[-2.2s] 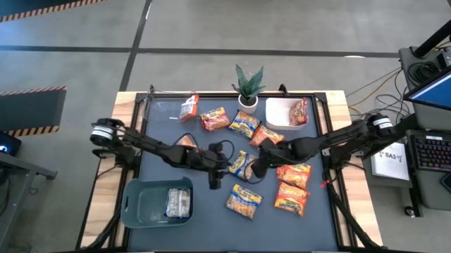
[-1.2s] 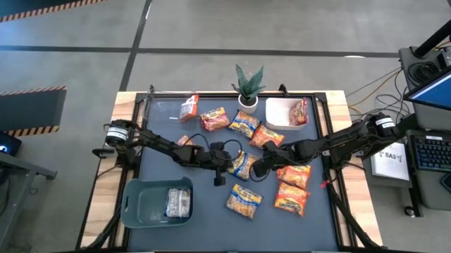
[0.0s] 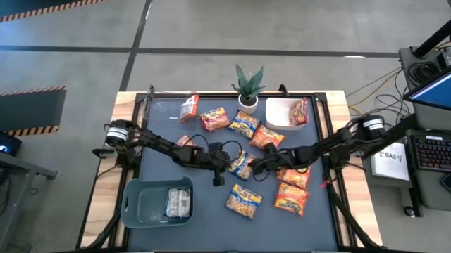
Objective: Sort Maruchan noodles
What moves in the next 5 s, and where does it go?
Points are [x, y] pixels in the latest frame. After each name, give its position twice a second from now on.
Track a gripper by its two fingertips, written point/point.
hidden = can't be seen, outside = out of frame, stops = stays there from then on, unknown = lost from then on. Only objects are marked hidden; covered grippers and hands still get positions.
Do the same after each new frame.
blue and yellow noodle packet: [244, 165] [242, 164] [242, 163] [240, 165] [241, 168] [242, 171] [242, 173] [242, 173] [240, 172] [229, 171] [199, 178]
robot's left gripper: [230, 166]/[230, 166] [228, 166]/[228, 166] [229, 165]/[229, 165] [222, 158]/[222, 158] [216, 156]/[216, 157] [230, 159]/[231, 169] [234, 165]/[234, 177] [238, 169]/[238, 176] [238, 171]/[238, 176] [232, 165]/[231, 171] [215, 175]/[213, 181]
robot's right gripper: [248, 165]/[256, 162] [240, 166]/[246, 164] [241, 165]/[245, 162] [240, 162]/[243, 156] [241, 163]/[243, 159] [241, 165]/[241, 163] [239, 168]/[240, 167] [239, 169]/[240, 167] [238, 168]/[239, 161] [250, 148]/[253, 137] [250, 144]/[254, 133]

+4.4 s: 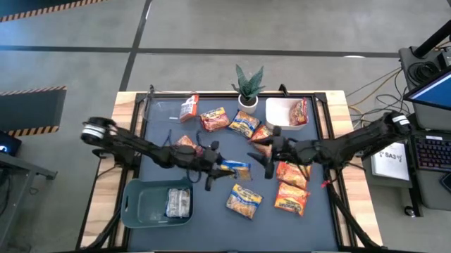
blue and yellow noodle packet: [235, 170] [205, 177] [175, 183] [168, 198] [169, 202] [173, 202] [173, 202] [173, 201] [173, 200] [173, 197] [173, 196]
robot's left gripper: [235, 167]/[234, 172] [222, 171]/[220, 178] [166, 177]/[166, 183] [163, 193]/[163, 198] [167, 195]/[166, 200] [174, 197]/[172, 203] [175, 190]/[172, 200] [178, 187]/[175, 198] [176, 184]/[173, 192] [184, 195]/[184, 196] [184, 188]/[184, 188]
robot's right gripper: [248, 152]/[250, 142] [251, 144]/[255, 133] [251, 144]/[255, 133] [247, 148]/[251, 137] [247, 146]/[251, 136] [247, 143]/[251, 133] stops

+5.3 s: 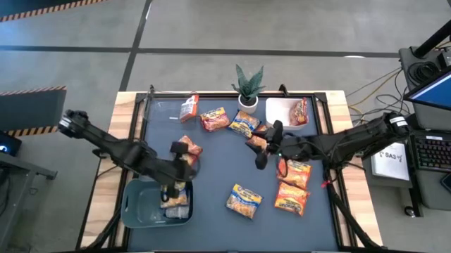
orange noodle packet: [266, 138] [266, 138] [266, 138] [255, 144] [229, 156] [220, 162] stops
robot's left gripper: [197, 172]/[197, 172] [187, 135]/[187, 135] [188, 136]/[188, 136] [190, 138]/[190, 138] [201, 149]/[201, 149] [213, 160]/[213, 160] [215, 170]/[215, 170] [213, 168]/[213, 168] stops
robot's right gripper: [246, 143]/[251, 134] [248, 146]/[253, 139] [263, 151]/[268, 145] [265, 153]/[268, 149] [233, 165]/[233, 165] [231, 162]/[233, 158] [240, 164]/[244, 155] [242, 158]/[247, 151] [232, 160]/[238, 155] [224, 160]/[230, 155] [220, 160]/[223, 156]

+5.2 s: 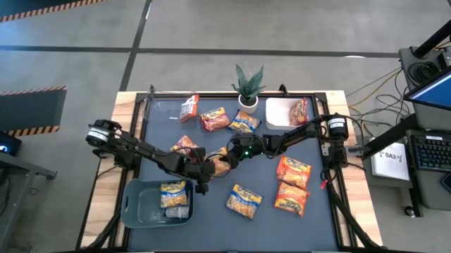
orange noodle packet: [218, 162] [218, 162] [219, 168] [222, 170] [225, 170] [225, 169] [225, 169] [223, 168] [220, 152] [186, 105] [184, 106]
robot's left gripper: [211, 170]/[211, 170] [213, 168]/[213, 168] [214, 157]/[215, 163] [216, 153]/[217, 166] [220, 163]/[220, 174] [221, 164]/[222, 174] [221, 166]/[222, 171] [222, 165]/[222, 170] [213, 149]/[214, 154] [178, 103]/[183, 106] [170, 94]/[174, 96]
robot's right gripper: [220, 159]/[222, 156] [220, 160]/[222, 157] [223, 166]/[223, 161] [225, 168]/[226, 163] [226, 169]/[227, 164] [226, 169]/[227, 164] [226, 169]/[227, 164] [228, 166]/[229, 160] [235, 151]/[236, 144] [237, 147]/[238, 141] [238, 147]/[240, 141]

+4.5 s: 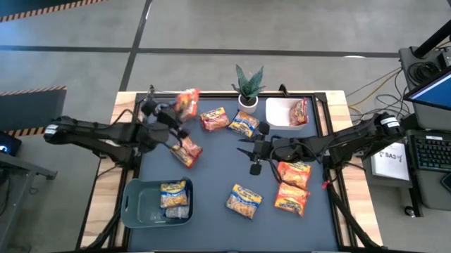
orange noodle packet: [186, 105] [184, 106] [181, 107] stops
robot's left gripper: [178, 103]/[183, 106] [170, 94]/[174, 96] [171, 96]/[176, 99] [177, 100]/[181, 102] [179, 101]/[183, 104] [178, 100]/[185, 104] [181, 103]/[188, 107] [184, 103]/[190, 108] [188, 99]/[195, 105] [201, 124]/[206, 133] [201, 144]/[203, 154]
robot's right gripper: [237, 147]/[238, 141] [238, 147]/[240, 141] [239, 147]/[241, 141] [240, 148]/[241, 142] [240, 148]/[241, 142] [240, 148]/[241, 142] [240, 148]/[241, 142] [240, 148]/[241, 142] [239, 147]/[241, 141] [240, 142]/[243, 137] [240, 133]/[243, 129]

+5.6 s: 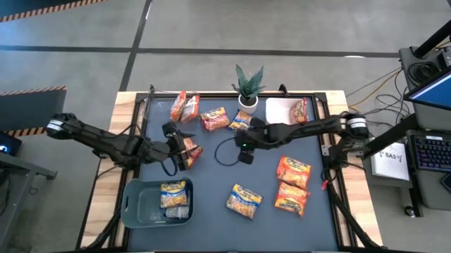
blue and yellow noodle packet: [245, 124] [245, 124] [244, 124] [243, 124] [241, 139] [240, 152] [240, 154] [241, 154] [239, 153] [237, 153] [235, 152]
robot's left gripper: [196, 136]/[199, 145] [195, 136]/[199, 146] [195, 136]/[199, 146] [195, 136]/[199, 146] [195, 136]/[199, 146] [209, 145]/[211, 153] [229, 160]/[230, 160] [232, 162]/[232, 162] [229, 161]/[229, 161] [229, 161]/[229, 161] [227, 158]/[227, 158]
robot's right gripper: [242, 143]/[243, 138] [248, 141]/[248, 136] [250, 138]/[251, 134] [249, 136]/[249, 136] [232, 163]/[232, 163] [236, 166]/[236, 166] [250, 153]/[250, 153] [253, 154]/[256, 152] [245, 155]/[253, 151] [237, 155]/[241, 153] [237, 155]/[239, 152]

